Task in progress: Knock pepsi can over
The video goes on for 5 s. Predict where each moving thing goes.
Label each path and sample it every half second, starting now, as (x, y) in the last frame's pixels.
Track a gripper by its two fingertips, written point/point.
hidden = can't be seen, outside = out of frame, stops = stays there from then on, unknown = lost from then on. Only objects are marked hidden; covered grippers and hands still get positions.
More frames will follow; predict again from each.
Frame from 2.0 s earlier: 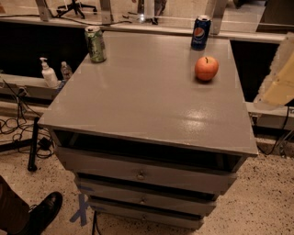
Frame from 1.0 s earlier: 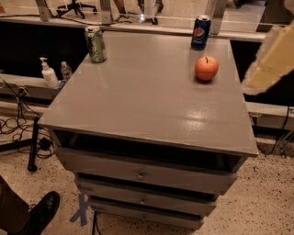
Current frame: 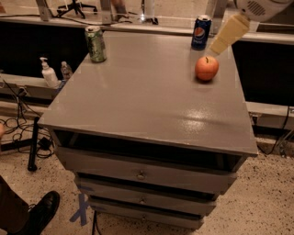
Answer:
robot gripper with yellow fingers: (210, 53)/(210, 50) (209, 51)/(209, 48) (209, 50)/(209, 47) (199, 43)/(200, 39) (188, 34)/(191, 25) (185, 35)/(190, 24) (181, 35)/(188, 23) (180, 36)/(188, 25) (184, 36)/(190, 25) (187, 35)/(192, 26) (190, 33)/(194, 25)

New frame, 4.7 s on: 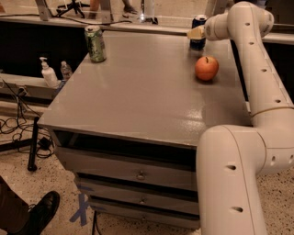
blue pepsi can: (199, 33) (200, 30) (197, 27) (192, 23) (183, 25) (179, 24) (173, 36) (167, 51) (164, 60) (166, 73) (162, 76)
robot gripper with yellow fingers: (188, 35)/(193, 26) (191, 31)/(194, 24) (188, 28)/(191, 21) (184, 26)/(186, 18) (176, 30)/(178, 22) (174, 33)/(175, 22) (170, 45)/(171, 34) (165, 60)/(167, 48) (164, 68)/(165, 55) (165, 81)/(166, 67) (162, 84)/(163, 70)

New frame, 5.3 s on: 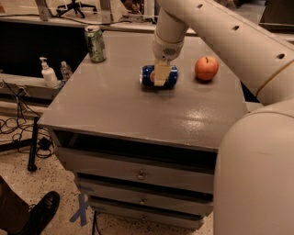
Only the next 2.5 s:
blue pepsi can: (159, 77) (157, 80) (156, 82) stops
robot gripper with yellow fingers: (158, 85)/(160, 70) (157, 92)/(158, 65) (158, 95)/(159, 61) (160, 96)/(161, 58) (165, 90)/(166, 52) (170, 83)/(170, 47)

